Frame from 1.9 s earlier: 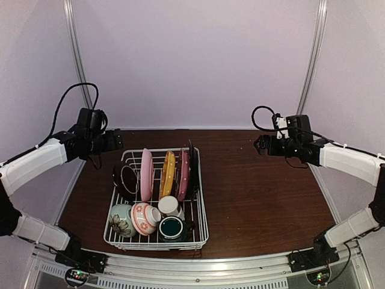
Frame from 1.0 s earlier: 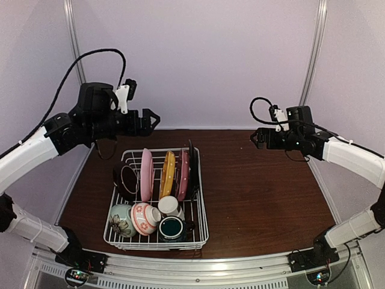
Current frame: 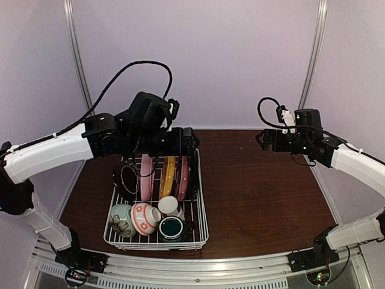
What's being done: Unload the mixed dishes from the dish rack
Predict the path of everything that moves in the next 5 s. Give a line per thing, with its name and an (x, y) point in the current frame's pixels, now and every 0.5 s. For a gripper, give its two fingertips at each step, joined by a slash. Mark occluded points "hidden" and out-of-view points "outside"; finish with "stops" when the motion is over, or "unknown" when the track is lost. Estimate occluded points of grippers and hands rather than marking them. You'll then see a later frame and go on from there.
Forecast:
black plate with striped rim and cream centre: (192, 170) (192, 170) (192, 170) (192, 170) (192, 170) (191, 169) (189, 166) (185, 152) (189, 143) (200, 146) (210, 149)
robot's left gripper: (176, 144)/(198, 143) (184, 151)/(200, 149) (188, 159)/(201, 157) (192, 164)/(199, 163) (195, 168)/(195, 168) (193, 168)/(194, 168) (189, 164)/(190, 164) (181, 147)/(182, 147) (183, 132)/(184, 132) (192, 138)/(193, 139) (201, 169)/(201, 170)
robot's right gripper: (256, 138)/(276, 139) (259, 139)/(279, 140) (260, 141)/(280, 142) (260, 142)/(280, 143) (260, 142)/(279, 143) (258, 143)/(278, 144) (257, 143)/(276, 145) (256, 139)/(275, 141) (258, 130)/(277, 133) (269, 114)/(288, 117) (267, 122)/(284, 124)

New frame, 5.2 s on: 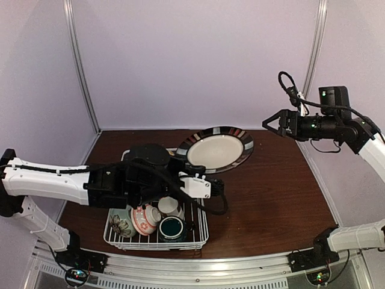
black plate with striped rim and cream centre: (215, 151) (217, 153) (220, 156) (222, 153) (228, 141) (239, 127) (254, 132) (257, 149) (254, 157) stops
robot's left gripper: (203, 168)/(203, 169) (205, 170)/(205, 171) (208, 174)/(207, 175) (208, 173)/(206, 180) (210, 153)/(207, 175) (202, 135)/(205, 164) (179, 115)/(194, 148) (158, 103)/(182, 133) (155, 105)/(179, 134) (153, 103)/(178, 130) (143, 97)/(171, 119)
robot's right gripper: (263, 124)/(278, 129) (255, 138)/(266, 145) (249, 151)/(254, 155) (247, 154)/(247, 154) (249, 148)/(249, 149) (263, 129)/(263, 129) (278, 140)/(278, 140) (274, 157)/(275, 157) (271, 162)/(271, 162) (269, 154)/(272, 161) (270, 150)/(280, 164)

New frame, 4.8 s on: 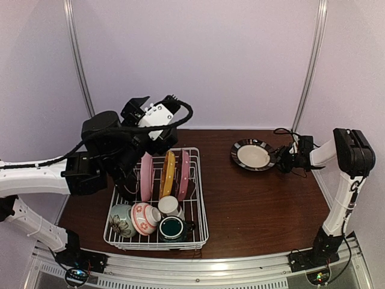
robot's left gripper: (148, 99)/(175, 124) (132, 92)/(162, 110) (131, 97)/(161, 108) (156, 127)/(185, 134) (170, 149)/(198, 152) (176, 164)/(200, 166) (178, 172)/(197, 175) (180, 175)/(192, 176) (181, 170)/(188, 171) (183, 170)/(189, 170) (181, 158)/(187, 158)
robot's right gripper: (269, 154)/(274, 163) (276, 151)/(288, 164) (285, 123)/(306, 128) (292, 122)/(315, 125) (289, 126)/(312, 128) (284, 131)/(306, 132) (282, 133)/(305, 134) stops

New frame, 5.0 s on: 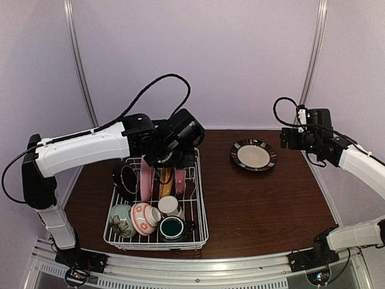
pink polka-dot plate: (180, 169) (177, 158) (186, 146) (190, 136) (191, 139) (195, 147) (198, 155) (203, 159) (207, 164) (210, 165) (209, 167)
robot's left gripper: (180, 158)/(186, 157) (174, 146)/(180, 146) (187, 139)/(192, 139) (189, 132)/(193, 136) (186, 147)/(188, 154) (189, 153)/(190, 160) (196, 166)/(196, 172) (201, 171)/(200, 176) (205, 179)/(204, 185) stops
robot's right gripper: (280, 135)/(303, 136) (278, 135)/(299, 137) (277, 130)/(298, 132) (279, 123)/(299, 127) (265, 129)/(283, 135) (260, 121)/(274, 131) (240, 132)/(250, 140) (229, 152)/(237, 156) (229, 155)/(236, 156) (228, 156)/(233, 157) (229, 156)/(230, 156)

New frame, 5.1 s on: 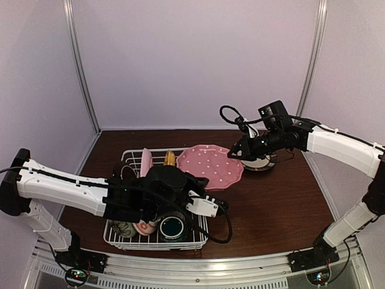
pink polka-dot plate: (209, 167) (211, 167) (221, 153) (239, 138) (249, 145) (254, 146) (255, 148) (254, 148) (253, 150) stops
robot's left gripper: (207, 180)/(205, 185) (207, 165)/(205, 183) (201, 153)/(200, 184) (197, 152)/(200, 184) (184, 148)/(192, 181) (183, 147)/(192, 180) (184, 148)/(192, 181) (185, 149)/(193, 182) (184, 148)/(193, 181) (184, 147)/(192, 179) (173, 130)/(191, 161)
robot's right gripper: (229, 157)/(230, 157) (230, 158)/(230, 158) (238, 148)/(239, 148) (262, 134)/(262, 135) (270, 146)/(271, 147) (273, 147)/(273, 148) (274, 146)/(275, 146) (273, 145)/(273, 145) (271, 147)/(272, 148) (269, 145)/(275, 148) (271, 132)/(282, 137)

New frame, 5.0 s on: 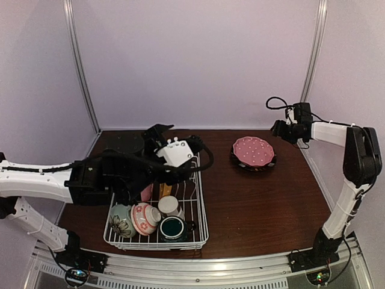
yellow polka-dot plate: (167, 175) (167, 175) (167, 175) (167, 175) (167, 175) (167, 175) (167, 175) (166, 173) (168, 163) (170, 152) (168, 148)
robot's left gripper: (171, 126)/(190, 157) (159, 116)/(185, 135) (154, 138)/(178, 144) (161, 151)/(181, 152) (168, 163)/(183, 162) (172, 166)/(181, 165) (173, 167)/(176, 166) (171, 165)/(172, 165) (171, 154)/(172, 154) (174, 142)/(175, 142) (173, 145)/(174, 146)
robot's right gripper: (271, 131)/(282, 136) (267, 110)/(283, 116) (265, 108)/(287, 109) (282, 105)/(305, 107) (275, 111)/(298, 111) (275, 111)/(297, 111) (272, 112)/(295, 112) (268, 114)/(290, 114) (268, 114)/(289, 114) (267, 115)/(288, 115) (263, 116)/(282, 118)

